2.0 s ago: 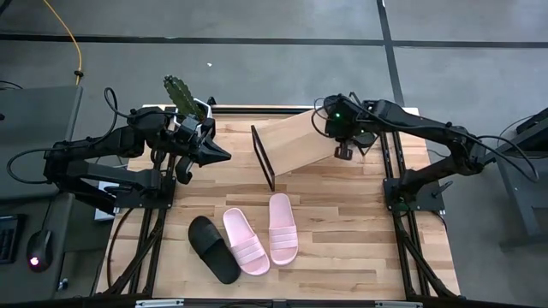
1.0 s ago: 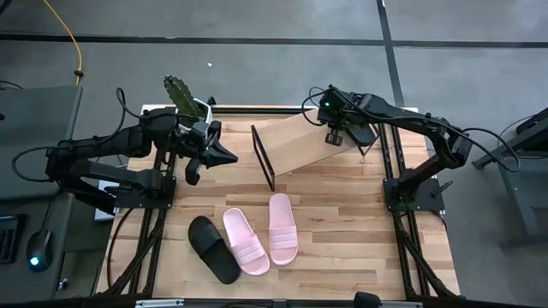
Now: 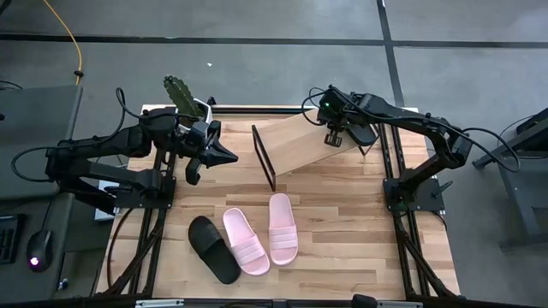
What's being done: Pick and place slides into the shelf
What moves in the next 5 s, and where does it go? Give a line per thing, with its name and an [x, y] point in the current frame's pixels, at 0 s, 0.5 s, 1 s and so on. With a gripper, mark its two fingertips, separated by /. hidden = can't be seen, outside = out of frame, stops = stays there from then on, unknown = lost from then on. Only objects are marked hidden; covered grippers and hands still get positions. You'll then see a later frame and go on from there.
robot's left gripper: [238, 159]/[238, 159] [238, 158]/[238, 158] [236, 166]/[236, 166] [226, 186]/[225, 187] [212, 198]/[210, 203] [205, 206]/[205, 213] [202, 213]/[203, 220] [202, 219]/[204, 226] [203, 225]/[204, 233] [203, 230]/[204, 236] [208, 233]/[208, 238]
robot's right gripper: [329, 123]/[329, 123] [319, 131]/[319, 131] [309, 148]/[309, 148] [301, 174]/[301, 174] [296, 207]/[296, 207] [295, 221]/[295, 221] stops

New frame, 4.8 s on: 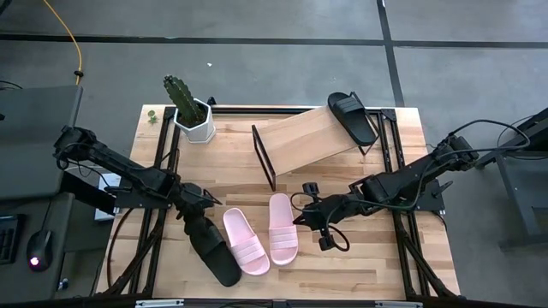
black slide sandal: [215, 252] [215, 252] [216, 253] [216, 254] [216, 255] [219, 255] [226, 254] [236, 245] [247, 231] [250, 222] [252, 215]
robot's left gripper: [208, 233]/[209, 238] [208, 233]/[208, 239] [207, 235]/[208, 237] [208, 236]/[208, 236] [208, 238]/[208, 239] [208, 241]/[208, 241] [213, 242]/[213, 242] [219, 232]/[219, 232] [229, 215]/[229, 215] [236, 200]/[235, 200] [232, 200]/[232, 201]
robot's right gripper: [294, 223]/[294, 223] [294, 223]/[294, 223] [293, 223]/[293, 223] [293, 222]/[293, 222] [292, 220]/[292, 220] [289, 221]/[289, 221] [284, 214]/[284, 214] [288, 212]/[288, 211] [294, 219]/[293, 213] [293, 222]/[290, 220] [295, 229]/[291, 226]

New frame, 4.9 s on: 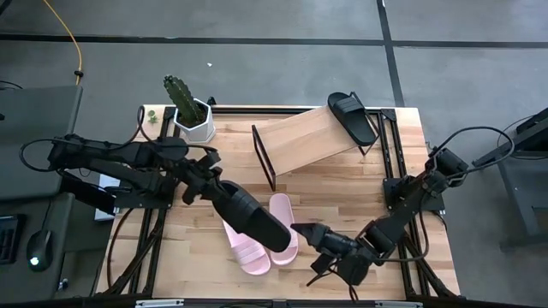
black slide sandal: [252, 216] [253, 214] [255, 213] [256, 214] [256, 216] [255, 219] [257, 216] [261, 208] [265, 199] [270, 187] [281, 162]
robot's left gripper: [232, 201]/[232, 201] [233, 199]/[233, 199] [234, 197]/[234, 197] [235, 197]/[235, 198] [236, 203]/[235, 203] [236, 202]/[236, 203] [237, 200]/[237, 201] [240, 196]/[237, 202] [246, 179]/[243, 190] [239, 167]/[237, 179] [237, 170]/[236, 182]
robot's right gripper: [295, 229]/[291, 226] [293, 234]/[288, 232] [288, 239]/[283, 237] [286, 238]/[282, 236] [283, 242]/[280, 239] [282, 241]/[280, 240] [281, 239]/[280, 238] [281, 238]/[280, 237] [284, 226]/[283, 225] [288, 214]/[288, 213] [296, 188]/[296, 186]

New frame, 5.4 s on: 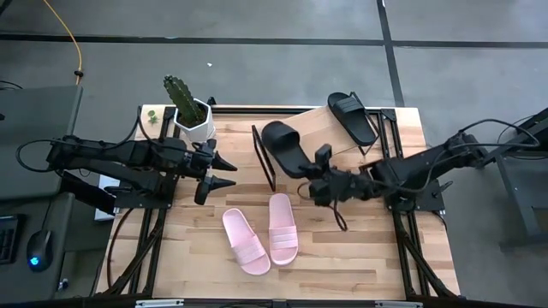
black slide sandal: [287, 150] [303, 133] [318, 131] [328, 141] [336, 152] [338, 148] [340, 146] [339, 143] [335, 140] [331, 137] [331, 138]
robot's right gripper: [300, 170]/[300, 168] [317, 146]/[317, 144] [334, 143]/[334, 141] [340, 156]/[340, 154] [349, 171]/[349, 169] [349, 172]/[349, 170] [351, 169]/[351, 167] [351, 164]/[352, 162] [343, 164]/[343, 162] [341, 158]/[341, 156] [344, 157]/[345, 154]

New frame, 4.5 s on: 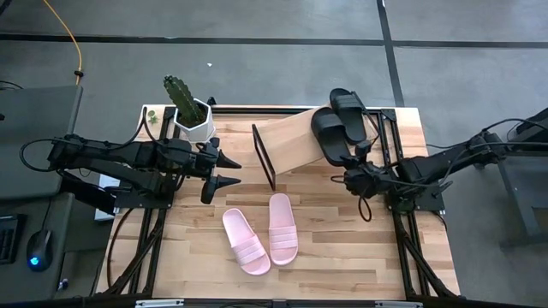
robot's right gripper: [341, 158]/[341, 156] [344, 157]/[345, 154] [345, 161]/[346, 154] [340, 172]/[342, 157] [338, 178]/[340, 163] [338, 178]/[340, 162] [338, 161]/[342, 146] [336, 149]/[336, 148] [330, 144]/[330, 144] [330, 135]/[330, 135] [330, 129]/[330, 129]

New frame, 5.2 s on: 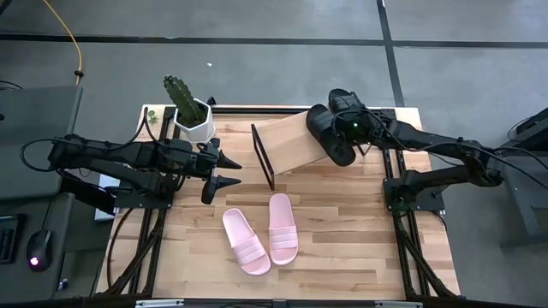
robot's left gripper: [242, 168]/[242, 181] [242, 168]/[242, 181] [242, 168]/[242, 181] [242, 168]/[242, 181] [242, 168]/[242, 181] [242, 168]/[242, 181] [242, 168]/[242, 181] [242, 168]/[242, 181] [244, 189]/[243, 200] [241, 209]/[239, 218] [235, 225]/[234, 235]
robot's right gripper: [328, 128]/[328, 128] [326, 125]/[326, 125] [329, 122]/[329, 122] [332, 120]/[332, 120] [332, 120]/[332, 120] [327, 130]/[327, 130] [319, 153]/[319, 153] [311, 175]/[311, 174] [310, 192]/[310, 192] [309, 202]/[309, 202] [304, 215]/[304, 215]

